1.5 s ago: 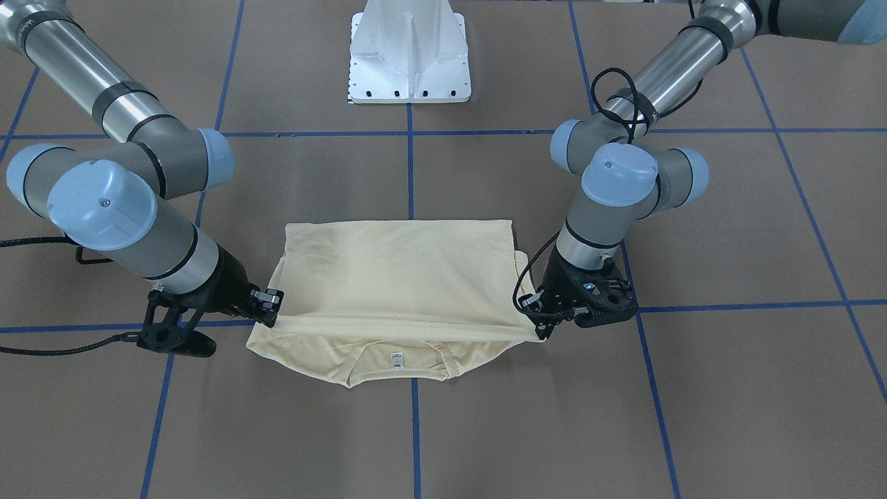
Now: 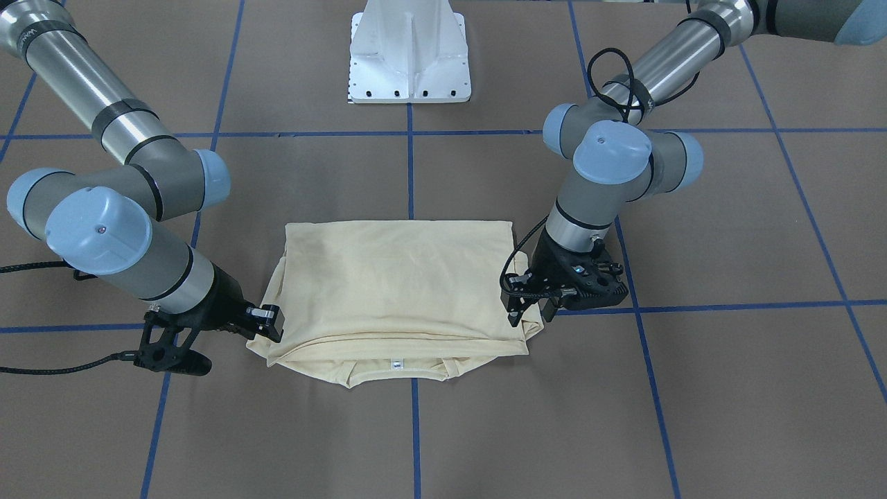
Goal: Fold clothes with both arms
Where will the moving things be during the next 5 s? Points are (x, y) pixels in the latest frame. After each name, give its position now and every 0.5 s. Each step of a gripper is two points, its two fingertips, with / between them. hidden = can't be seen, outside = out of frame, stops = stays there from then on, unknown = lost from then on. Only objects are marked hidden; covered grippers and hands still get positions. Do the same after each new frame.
cream T-shirt: (398, 295) (398, 295) (398, 295) (398, 295) (398, 295) (397, 295) (394, 291) (363, 247) (333, 202) (327, 192) (327, 190)
robot's left gripper: (541, 319)/(514, 322) (552, 301)/(504, 305) (549, 287)/(499, 291) (548, 281)/(498, 284) (550, 281)/(500, 284) (552, 281)/(503, 284) (553, 281)/(503, 285) (554, 281)/(505, 285) (557, 281)/(508, 285) (558, 275)/(510, 279) (515, 218)/(470, 218)
robot's right gripper: (280, 336)/(256, 334) (293, 288)/(246, 287) (307, 243)/(263, 241) (312, 228)/(270, 226) (312, 226)/(284, 225) (299, 227)/(298, 227) (292, 212)/(291, 212) (279, 158)/(278, 158) (282, 90)/(281, 90) (287, 68)/(278, 67) (303, 94)/(259, 90)

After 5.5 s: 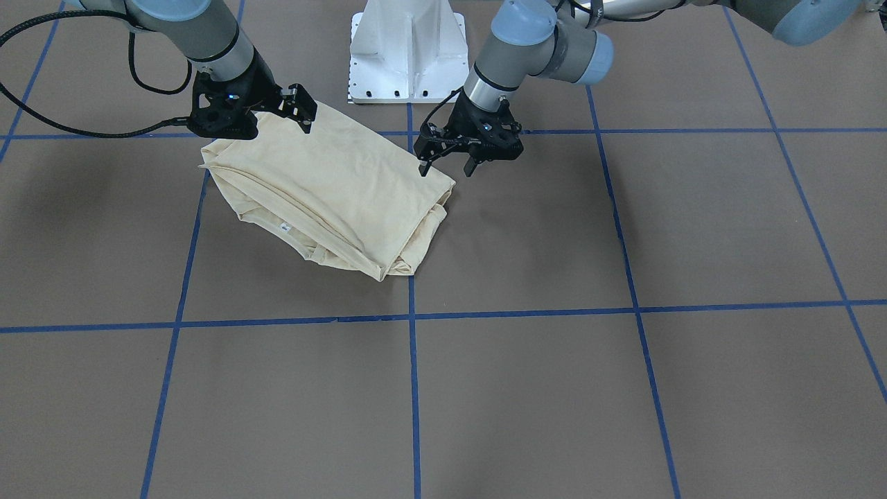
cream T-shirt: (327, 189) (327, 189) (327, 189) (327, 189) (336, 194) (345, 200) (358, 209) (376, 231) (386, 256) (390, 262) (392, 266)
robot's left gripper: (466, 176)/(425, 175) (460, 175)/(420, 175) (460, 184)/(426, 185) (459, 187)/(429, 188) (443, 186)/(440, 187) (448, 199)/(447, 199) (468, 243)/(466, 243) (469, 289)/(467, 289) (464, 336)/(462, 336) (469, 348)/(456, 349) (500, 308)/(452, 308)
robot's right gripper: (307, 128)/(258, 126) (312, 137)/(261, 135) (313, 137)/(262, 135) (312, 138)/(261, 136) (309, 139)/(258, 137) (304, 140)/(254, 138) (301, 139)/(250, 138) (299, 141)/(247, 139) (298, 141)/(246, 139) (300, 144)/(248, 143) (321, 149)/(268, 154)

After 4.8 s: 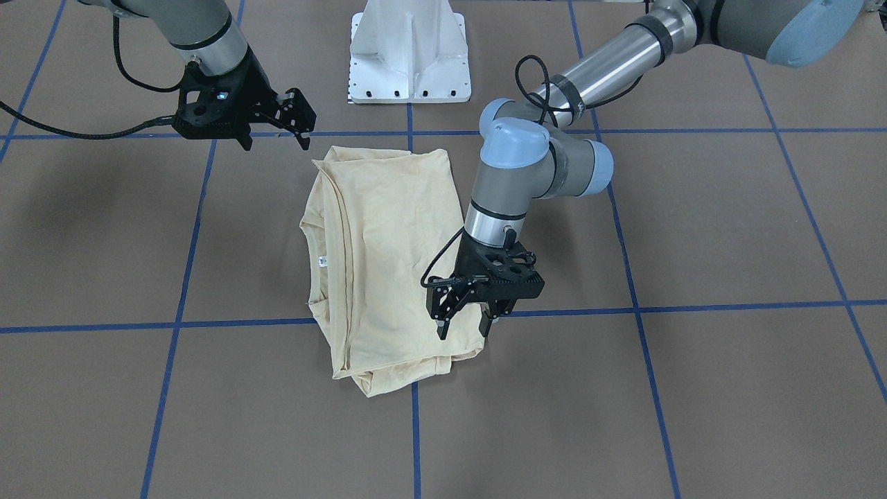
robot's left gripper: (479, 335)/(444, 337) (525, 277)/(475, 276) (543, 250)/(493, 250) stops
robot's right gripper: (306, 147)/(253, 148) (335, 155)/(283, 164) (350, 185)/(305, 201) (348, 190)/(321, 201) (338, 190)/(326, 195) (339, 187)/(326, 192) (338, 186)/(331, 188) (333, 187)/(333, 187) (316, 182)/(316, 182) (302, 176)/(302, 176) (303, 184)/(287, 189)

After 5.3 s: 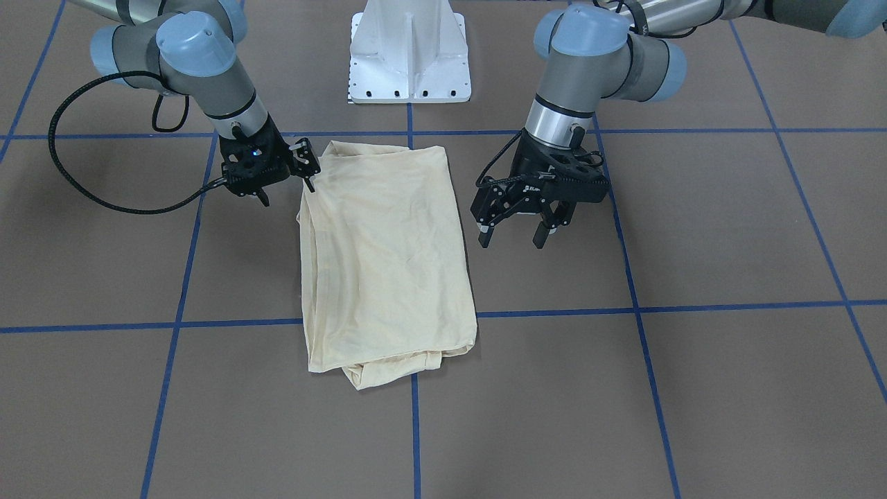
robot's left gripper: (534, 246)/(484, 244) (525, 233)/(474, 227) (521, 231)/(469, 224) stops
robot's right gripper: (310, 192)/(272, 204) (333, 217)/(285, 231) (340, 238)/(301, 249) (331, 248)/(307, 254) (327, 261)/(313, 264) (323, 271)/(308, 274) (325, 277)/(312, 280) (316, 280)/(316, 280) (315, 282)/(315, 282) (325, 294)/(320, 296) (327, 293)/(317, 296)

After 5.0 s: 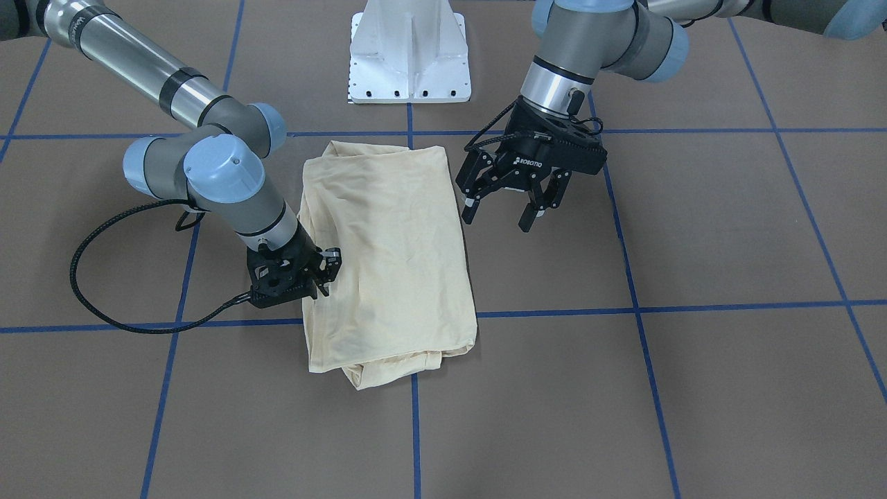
robot's left gripper: (520, 230)/(468, 222) (520, 229)/(467, 221) (519, 229)/(467, 221) (519, 229)/(467, 221) (519, 229)/(467, 221) (518, 229)/(466, 221) (518, 229)/(466, 221) (518, 229)/(466, 221) (518, 229)/(466, 220) (486, 202)/(439, 197) (450, 158)/(411, 154)
robot's right gripper: (327, 293)/(316, 296) (323, 293)/(311, 296) (328, 291)/(303, 297) (325, 292)/(309, 296) (325, 292)/(311, 295) (325, 292)/(311, 295) (318, 294)/(318, 294) (317, 294)/(317, 294) (312, 289)/(312, 289) (304, 267)/(297, 269) (297, 218)/(255, 229)

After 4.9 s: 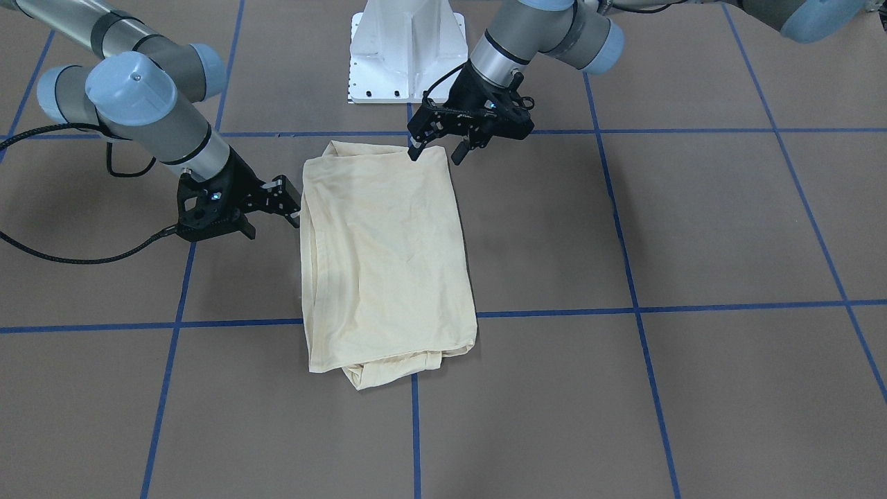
robot's left gripper: (452, 163)/(413, 158) (444, 150)/(407, 149) (450, 156)/(415, 158) (449, 153)/(415, 155) (448, 152)/(415, 155) (447, 153)/(417, 156) (434, 155)/(420, 156) (428, 154)/(427, 154) (427, 147)/(426, 147) (425, 136)/(425, 136) (423, 132)/(422, 132)
robot's right gripper: (296, 226)/(258, 236) (299, 193)/(252, 204) (300, 184)/(254, 194) (300, 184)/(255, 193) (300, 184)/(255, 194) (300, 184)/(255, 194) (300, 185)/(254, 194) (300, 185)/(254, 194) (322, 170)/(279, 173) (346, 157)/(305, 152) (345, 158)/(304, 149)

